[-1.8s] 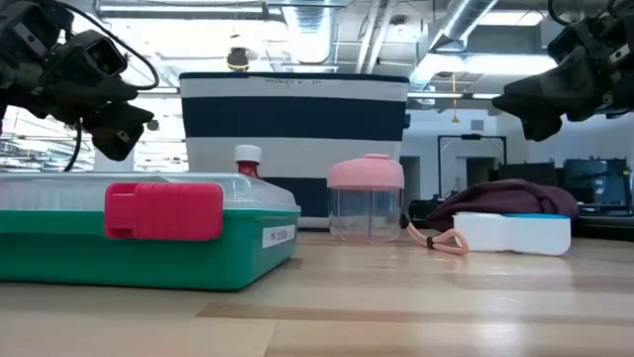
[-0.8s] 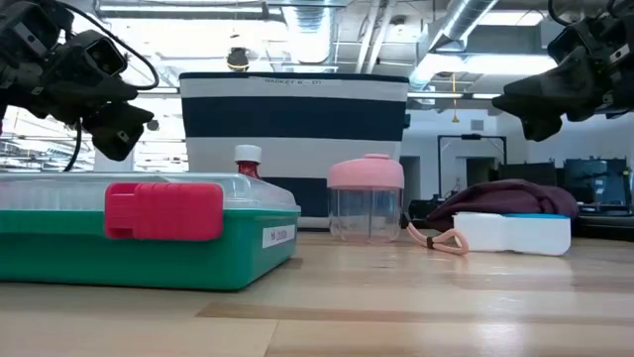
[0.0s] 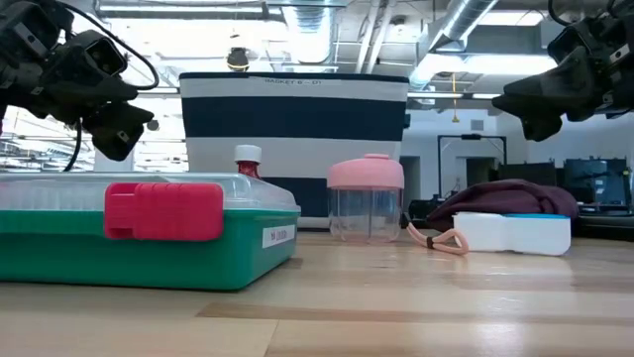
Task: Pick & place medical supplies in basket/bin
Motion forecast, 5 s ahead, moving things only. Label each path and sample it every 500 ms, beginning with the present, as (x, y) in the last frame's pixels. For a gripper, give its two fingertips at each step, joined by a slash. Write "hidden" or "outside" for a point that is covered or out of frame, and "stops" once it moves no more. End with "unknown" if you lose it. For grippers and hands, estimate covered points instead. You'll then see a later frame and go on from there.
robot's left gripper: (149, 115)/(136, 97) (149, 115)/(136, 97) (149, 115)/(136, 97) (156, 118)/(145, 101) (171, 129)/(167, 116) (172, 129)/(170, 116) (175, 131)/(178, 121) stops
robot's right gripper: (503, 94)/(493, 104) (503, 94)/(493, 104) (503, 94)/(493, 104) (503, 94)/(493, 104) (503, 94)/(493, 104) (503, 94)/(493, 104) (503, 94)/(493, 104) (502, 84)/(492, 94) (495, 77)/(487, 88) (489, 14)/(482, 31) (436, 82)/(437, 96)

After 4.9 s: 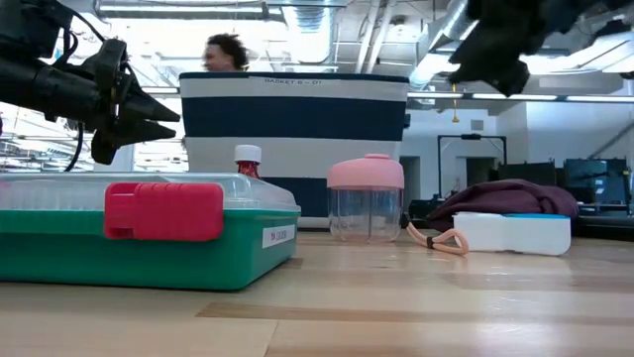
clear cup with pink lid and strap: (369, 198) (369, 198) (369, 199) (372, 199) (374, 199) (375, 199) (376, 200) (379, 200) (381, 199) (387, 185) (395, 52)
white pill box with blue lid: (511, 233) (511, 233) (515, 233) (532, 233) stops
robot's right gripper: (447, 68)/(446, 83) (422, 141)/(427, 153) (442, 213)/(447, 216) (443, 233)/(446, 232) (444, 219)/(450, 218) (434, 217)/(444, 217) (441, 248)/(451, 245) (432, 245)/(433, 245) (449, 195)/(449, 195) (414, 32)/(414, 32) outside

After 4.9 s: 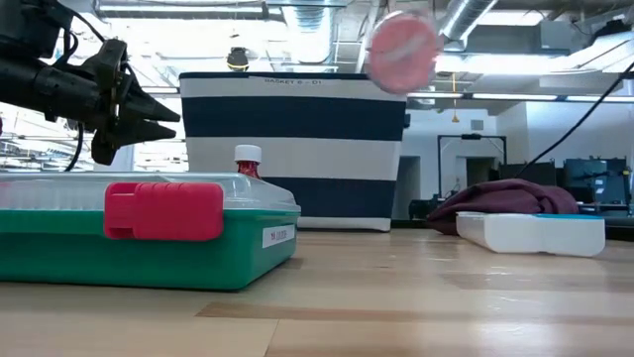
clear cup with pink lid and strap: (402, 53) (366, 48) hidden hidden hidden hidden hidden hidden hidden hidden hidden
robot's left gripper: (175, 133)/(178, 121) (175, 133)/(178, 121) (175, 133)/(178, 121) (175, 133)/(178, 121) (175, 133)/(178, 120) (175, 121)/(175, 105) (187, 33)/(187, 16) outside (248, 5)/outside (263, 46)/(273, 40) (263, 70)/(272, 62)
robot's right gripper: outside outside (330, 87)/(330, 87) (310, 113)/(312, 116) (313, 69)/(317, 76) (322, 6)/(324, 13) outside outside outside/(501, 5) (475, 59)/(467, 72) (423, 114)/(421, 120)

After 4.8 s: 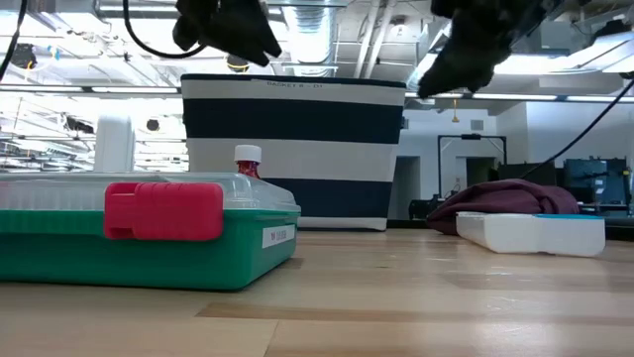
robot's left gripper: (268, 63)/(278, 55) (247, 102)/(257, 95) (238, 138)/(246, 135) (242, 131)/(246, 131) (237, 136)/(243, 135) (230, 150)/(237, 150) (231, 154)/(237, 154) (236, 150)/(242, 151) (238, 158)/(243, 158) (239, 157)/(245, 157) (242, 155)/(247, 154)
robot's right gripper: (422, 87)/(420, 96) (421, 127)/(419, 132) (417, 128)/(415, 133) (417, 128)/(416, 133) (417, 128)/(416, 133) (418, 128)/(416, 133) (390, 107)/(390, 114) (325, 160)/(329, 165) (280, 153)/(287, 157) (277, 146)/(284, 150) (279, 148)/(286, 152)

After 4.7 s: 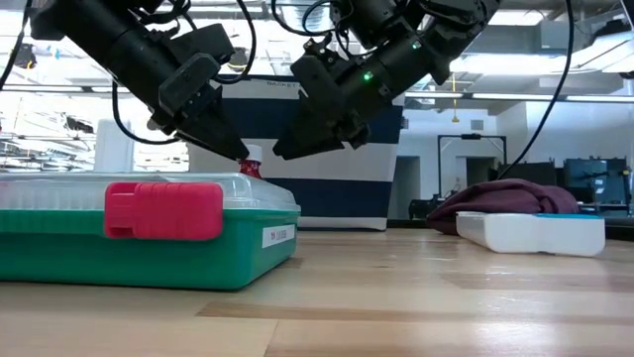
red bottle with white cap: (250, 188) (250, 188) (251, 188) (252, 188) (253, 188) (259, 182) (277, 165) (317, 66) (306, 4) hidden hidden
robot's left gripper: (241, 155)/(247, 155) (242, 155)/(248, 154) (245, 157)/(251, 156) (244, 160)/(250, 158) (250, 158)/(259, 155) (252, 161)/(260, 157) (259, 154)/(263, 152) (319, 37)/(325, 34) (295, 20)/(303, 20) (274, 115)/(285, 116) (282, 111)/(295, 112)
robot's right gripper: (278, 148)/(285, 152) (277, 145)/(285, 150) (277, 146)/(285, 151) (278, 148)/(286, 153) (277, 147)/(285, 153) (277, 147)/(284, 152) (284, 137)/(291, 143) (386, 54)/(386, 64) (412, 7)/(410, 19) (402, 60)/(401, 68) (402, 72)/(401, 79)

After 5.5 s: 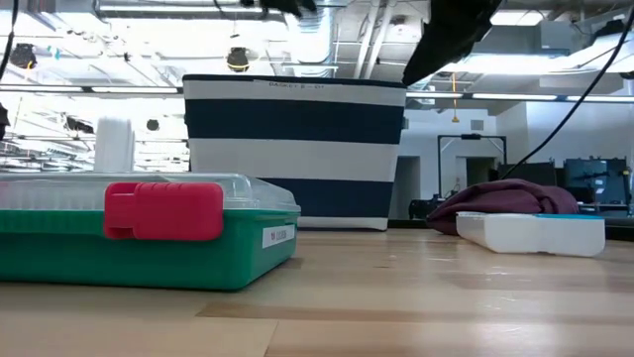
small purple item: hidden hidden hidden hidden hidden (260, 40) (242, 45) hidden hidden hidden hidden
robot's left gripper: (302, 15)/(315, 10) (227, 38)/(235, 24) (166, 175)/(179, 171) (165, 218)/(178, 214) (191, 207)/(195, 205) (257, 7)/(262, 2) (234, 78)/(240, 78) (246, 92)/(256, 92) (255, 68)/(265, 65) (246, 22)/(254, 14) outside
robot's right gripper: (408, 75)/(407, 81) (413, 80)/(411, 85) (402, 74)/(401, 80) (399, 72)/(398, 78) (395, 68)/(395, 75) (392, 65)/(392, 72) (388, 61)/(389, 69) (388, 60)/(388, 68) (385, 61)/(387, 69) outside/(393, 2) outside/(590, 6)

